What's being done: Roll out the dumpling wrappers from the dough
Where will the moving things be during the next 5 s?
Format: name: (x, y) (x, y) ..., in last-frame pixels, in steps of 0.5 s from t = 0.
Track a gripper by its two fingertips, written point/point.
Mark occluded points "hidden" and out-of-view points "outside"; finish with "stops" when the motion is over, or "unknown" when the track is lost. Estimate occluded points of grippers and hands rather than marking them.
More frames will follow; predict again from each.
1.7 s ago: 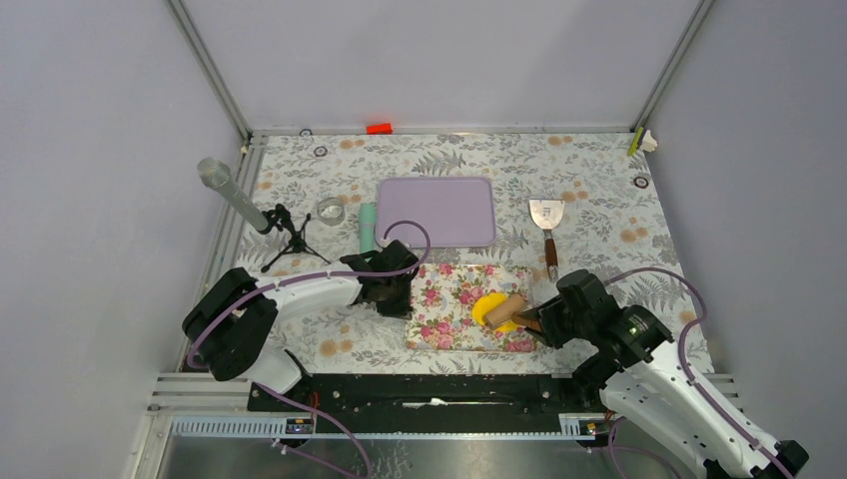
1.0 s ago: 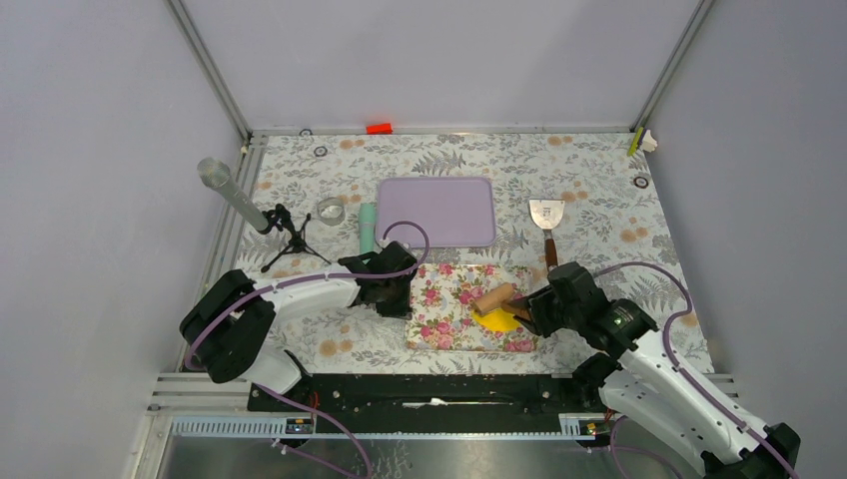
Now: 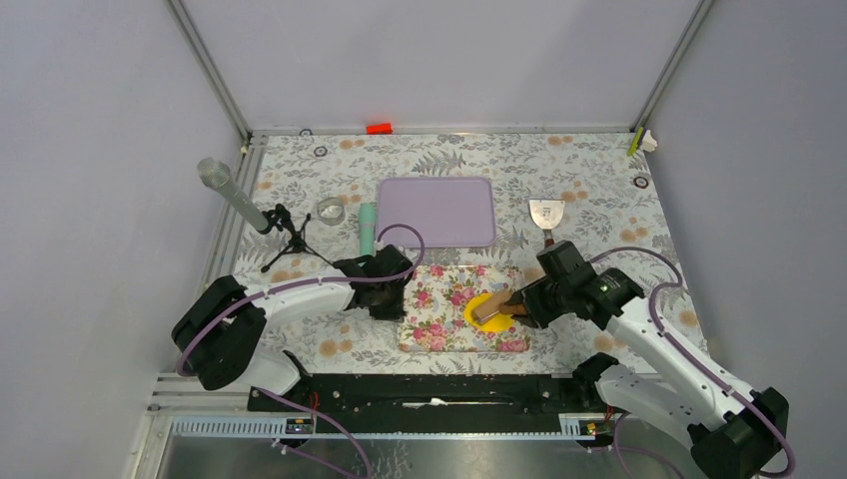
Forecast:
wooden roller: (502, 307) (500, 302) (493, 297) (484, 290) (481, 290) (487, 304) (493, 315) (496, 323) (494, 322) stops
robot's right gripper: (509, 306)/(515, 317) (505, 297)/(511, 308) (509, 298)/(518, 307) (498, 292)/(506, 301) (490, 289)/(499, 297) (492, 286)/(504, 287) (507, 312)/(519, 312) (504, 315)/(516, 316) (498, 314)/(510, 314) (491, 309)/(504, 308) (489, 306)/(501, 304)

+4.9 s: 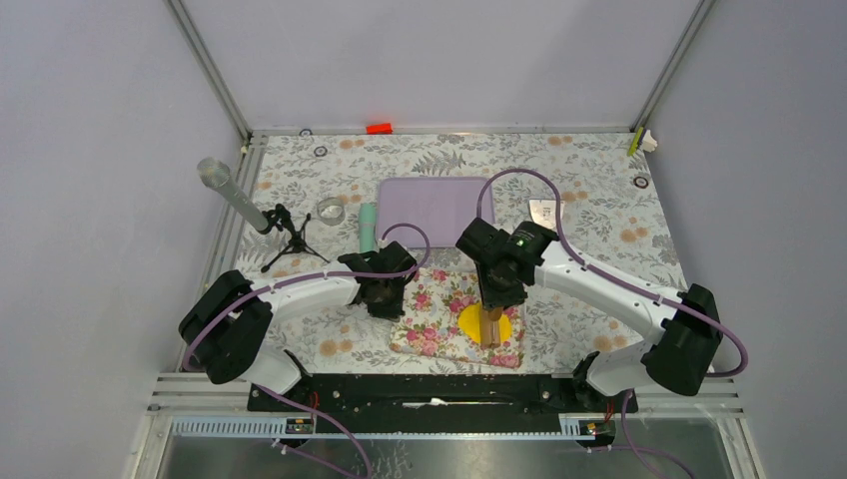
wooden roller: (491, 320) (474, 312) (457, 304) (473, 308) (490, 311) (490, 311) (486, 310) (481, 309) (470, 313) (459, 327) (470, 325)
robot's left gripper: (396, 319)/(397, 319) (396, 319)/(397, 319) (396, 319)/(397, 319) (397, 318)/(398, 318) (396, 316)/(400, 316) (386, 307)/(398, 309) (374, 295)/(385, 296) (374, 312)/(382, 311) (381, 325)/(386, 324) stops
robot's right gripper: (490, 308)/(503, 306) (483, 300)/(495, 299) (463, 294)/(475, 294) (476, 285)/(488, 281) (495, 297)/(506, 291) (485, 299)/(495, 292) (482, 303)/(492, 296) (471, 294)/(482, 288) (460, 289)/(471, 286) (462, 304)/(473, 302) (476, 304)/(487, 303)

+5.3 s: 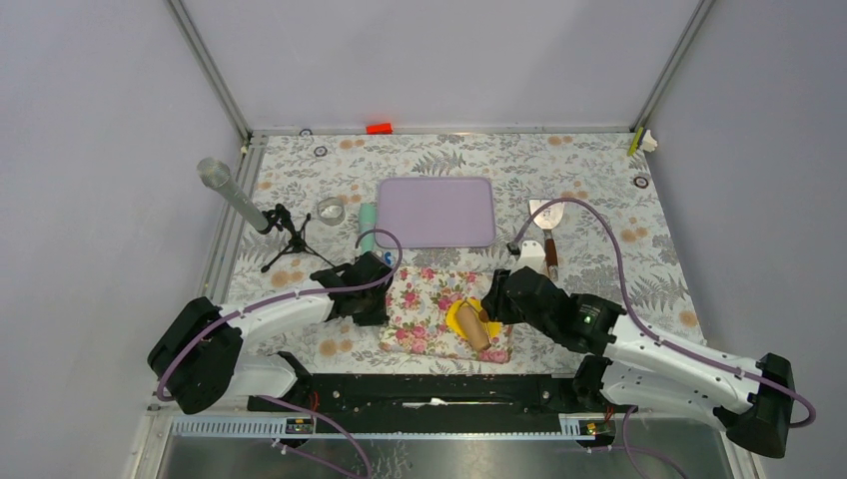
wooden roller: (478, 324) (476, 315) (472, 313) (470, 310) (471, 316) (464, 304) (464, 279) (449, 258) (441, 256) (437, 258) (431, 253)
robot's left gripper: (384, 322)/(385, 322) (387, 321)/(388, 321) (387, 321)/(388, 321) (388, 321)/(389, 320) (388, 321)/(389, 321) (388, 321)/(389, 321) (373, 309)/(399, 308) (393, 277)/(422, 272) (424, 278)/(441, 267) (437, 264)/(444, 258) (432, 259)/(438, 255)
robot's right gripper: (483, 301)/(493, 300) (480, 293)/(491, 292) (469, 295)/(479, 296) (473, 285)/(485, 285) (477, 289)/(488, 291) (471, 285)/(482, 286) (483, 249)/(493, 250) (476, 224)/(482, 229) (462, 229)/(465, 234) (459, 229)/(461, 234) (443, 244)/(447, 251)

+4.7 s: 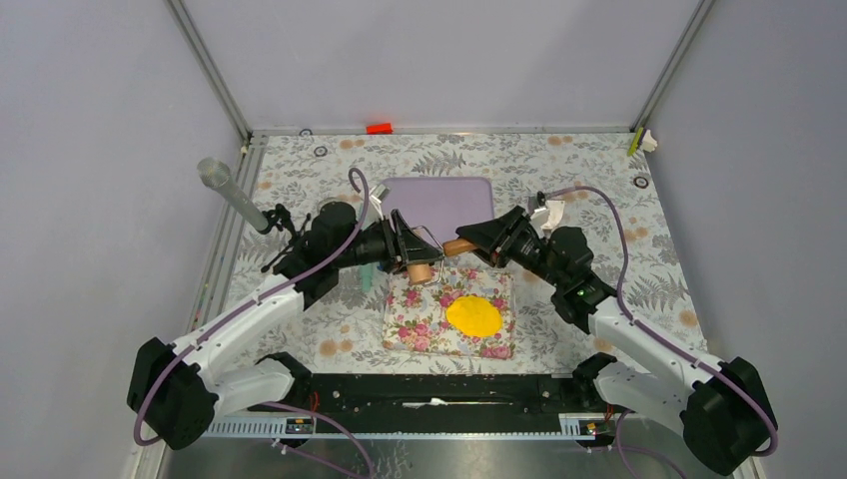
wooden roller: (435, 255) (428, 251) (425, 254) (423, 259) (422, 262) (427, 263) (444, 261) (485, 293) (499, 304) (493, 302) (494, 309)
robot's left gripper: (436, 260)/(443, 255) (427, 259)/(433, 256) (426, 263)/(428, 261) (424, 266)/(426, 265) (424, 268)/(426, 267) (424, 269)/(425, 268) (404, 257)/(425, 256) (360, 284)/(398, 286) (365, 312)/(400, 311) (388, 310)/(395, 310) (394, 310)/(395, 310)
robot's right gripper: (456, 229)/(458, 236) (446, 264)/(449, 264) (454, 261)/(455, 259) (459, 265)/(455, 263) (458, 265)/(454, 264) (455, 264)/(453, 264) (461, 260)/(463, 263) (504, 290)/(513, 294) (509, 300)/(518, 305) (504, 297)/(512, 303) (508, 306)/(515, 314)

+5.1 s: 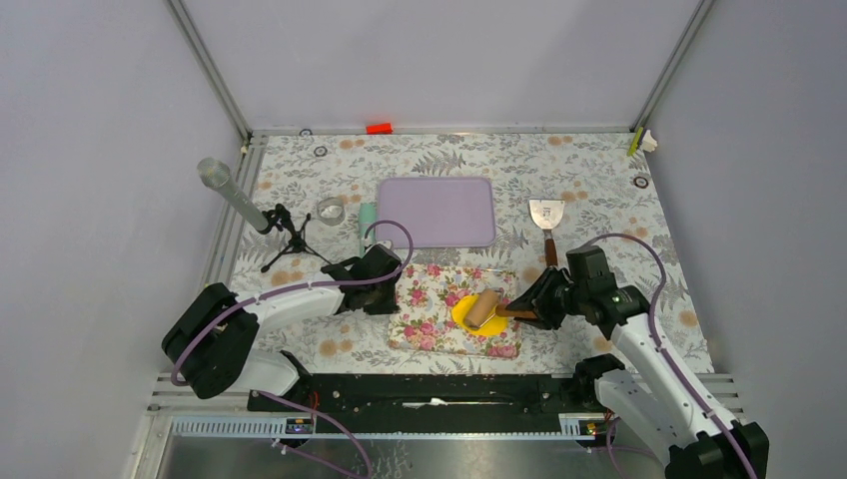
wooden roller: (495, 311) (501, 314) (497, 316) (476, 307) (477, 310) (478, 313) (477, 314) (465, 296) (492, 311) (490, 322) (478, 318)
robot's right gripper: (509, 308)/(516, 316) (517, 315)/(523, 323) (508, 319)/(516, 327) (488, 308)/(496, 316) (481, 285)/(491, 291) (489, 312)/(500, 316) (486, 313)/(496, 318) (471, 299)/(482, 303) (501, 307)/(513, 308) (498, 316)/(510, 318) (487, 306)/(499, 307)

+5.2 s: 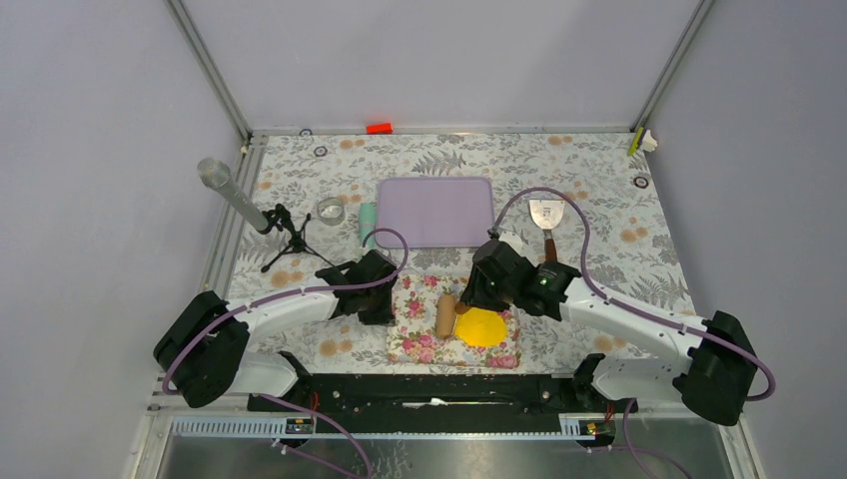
wooden roller: (453, 311) (470, 317) (487, 323) (486, 322) (481, 310) (481, 313) (475, 313) (472, 316) (469, 318) (460, 322) (440, 329)
robot's right gripper: (466, 302)/(476, 303) (468, 292)/(480, 292) (490, 310)/(502, 308) (488, 307)/(500, 305) (486, 294)/(498, 294) (484, 299)/(496, 299) (479, 295)/(490, 295) (473, 297)/(484, 298) (471, 297)/(482, 298) (467, 299)/(479, 299) (441, 313)/(453, 314)

